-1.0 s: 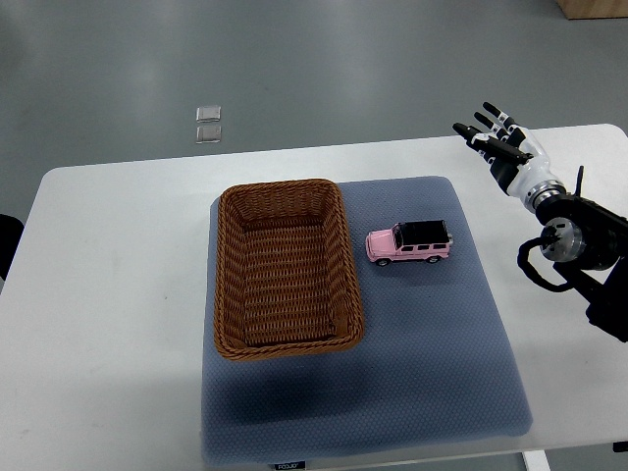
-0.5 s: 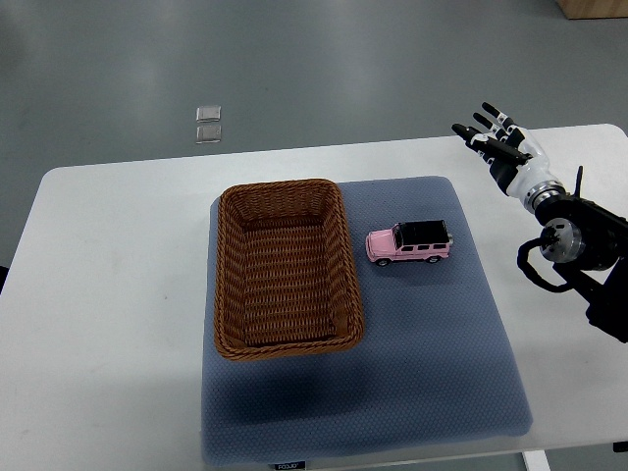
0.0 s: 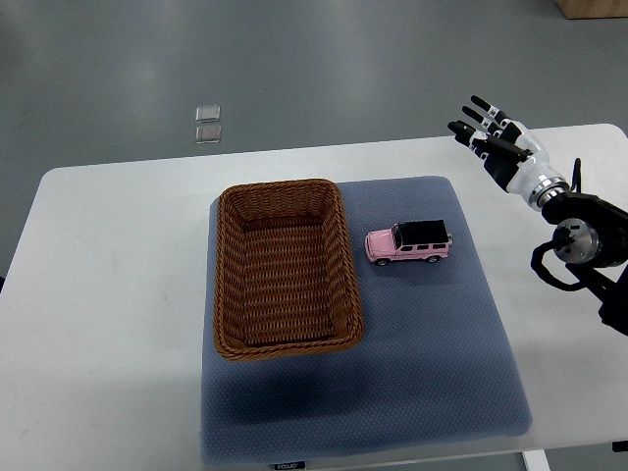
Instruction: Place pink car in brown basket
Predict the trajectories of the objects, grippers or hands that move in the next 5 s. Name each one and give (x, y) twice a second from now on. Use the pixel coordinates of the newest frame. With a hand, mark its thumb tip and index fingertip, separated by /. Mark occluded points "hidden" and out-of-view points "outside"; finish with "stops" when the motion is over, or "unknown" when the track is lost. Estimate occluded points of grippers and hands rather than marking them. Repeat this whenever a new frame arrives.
pink toy car with black roof: (409, 242) (409, 242) (409, 242) (409, 242) (409, 242) (409, 242) (411, 232) (412, 222) (356, 179) (293, 186) (280, 227)
black and white robot hand: (472, 143)/(449, 126) (468, 149)/(443, 133) (465, 150)/(441, 134) (454, 152)/(427, 144) (412, 202)/(406, 153) (420, 256)/(391, 199) (417, 245)/(393, 203) (414, 234)/(396, 207) (361, 193)/(341, 165) (300, 197)/(276, 169) (294, 238)/(265, 204)

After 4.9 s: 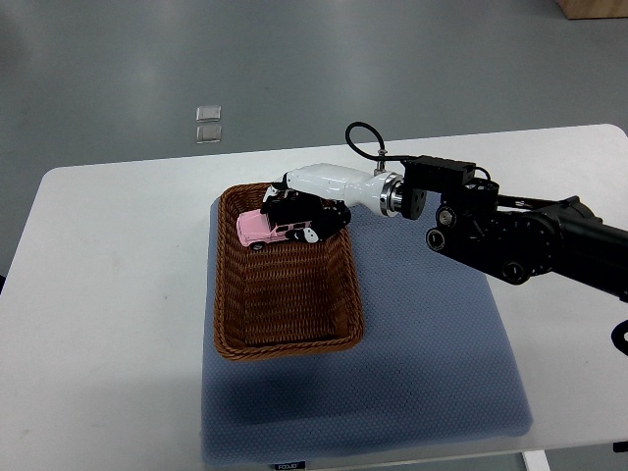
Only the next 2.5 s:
pink toy car with black roof: (281, 224) (278, 237) stops
black and white robot hand: (289, 235)/(264, 208) (314, 251)/(268, 190) (345, 160)/(344, 91) (399, 143)/(413, 113) (432, 134)/(454, 129) (432, 136)/(452, 133)

